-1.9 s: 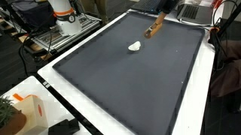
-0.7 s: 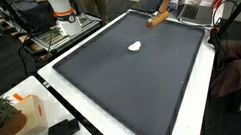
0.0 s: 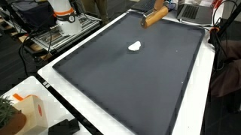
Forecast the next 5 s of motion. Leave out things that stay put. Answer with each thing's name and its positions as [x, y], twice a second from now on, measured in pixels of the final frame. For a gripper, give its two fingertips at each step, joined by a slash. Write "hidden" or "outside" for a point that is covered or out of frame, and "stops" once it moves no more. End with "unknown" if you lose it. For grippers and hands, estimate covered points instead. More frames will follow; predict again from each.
wooden dough roller: [156, 12] [142, 6] [137, 4] [138, 6] [138, 6] [139, 7] [140, 9] [137, 11] [136, 14] [136, 19] [141, 25]
gripper: outside outside outside outside outside outside outside outside outside [127, 0]/outside [130, 7]/[137, 2]

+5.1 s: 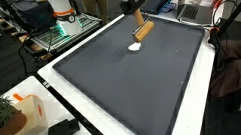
wooden dough roller: [141, 25] [142, 24] [139, 25] [135, 24] [132, 22] [129, 22] [129, 25] [130, 29] [132, 33] [132, 35] [133, 38]
gripper: [131, 7]/[138, 2] [131, 7]/[137, 1] [128, 8]/[135, 2] outside outside outside [125, 7]/[132, 4] [127, 13]/[134, 11] [127, 19]/[135, 17] [129, 22]/[136, 19] [131, 25]/[137, 23]

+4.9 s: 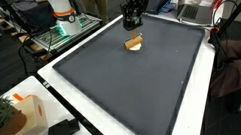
wooden dough roller: [133, 38] [135, 39] [136, 40] [139, 39] [143, 38] [137, 37] [134, 38] [133, 38] [133, 39] [129, 34] [125, 26]
gripper: [130, 25]/[137, 23] [132, 26]/[139, 23] [134, 28]/[141, 25] [138, 31]/[145, 28] [138, 20]/[145, 17] [128, 23]/[135, 21] [130, 23]/[137, 21] [132, 26]/[139, 24] [131, 24]/[137, 23] [126, 25]/[133, 24] [123, 4]/[128, 1]

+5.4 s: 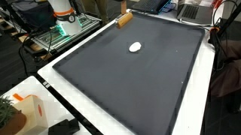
wooden dough roller: [124, 15] [124, 16] [127, 17] [129, 14] [131, 16] [132, 20] [132, 25] [132, 26] [133, 26] [133, 27] [135, 25]
gripper: outside outside outside outside outside [122, 0]/outside [122, 6]/[128, 3] [122, 6]/[129, 4] [123, 6]/[129, 4] [123, 7]/[129, 5] [127, 2]/outside

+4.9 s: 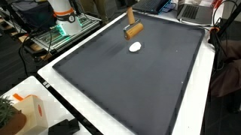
wooden dough roller: [133, 26] [140, 24] [144, 26] [147, 25] [153, 22] [146, 27] [148, 27] [152, 26] [154, 25] [153, 27] [149, 32]
gripper: [125, 4]/[131, 2] [134, 2]/outside [141, 6]/[146, 3] [146, 5]/[150, 2] outside [147, 7]/[152, 5] [152, 7]/[156, 5] [156, 5]/[161, 2] [159, 6]/[164, 3] [157, 7]/[163, 4] [158, 14]/[162, 10]

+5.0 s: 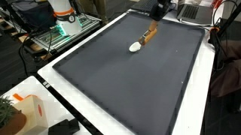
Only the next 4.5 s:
wooden dough roller: [149, 32] [150, 34] [151, 35] [153, 32] [153, 31] [155, 26] [153, 23] [150, 19] [149, 17] [158, 19]
gripper: [158, 14]/[162, 10] [159, 16]/[164, 13] [160, 19]/[164, 16] [164, 15]/[168, 12] [163, 16]/[168, 13] [166, 8]/[172, 5] outside outside outside outside

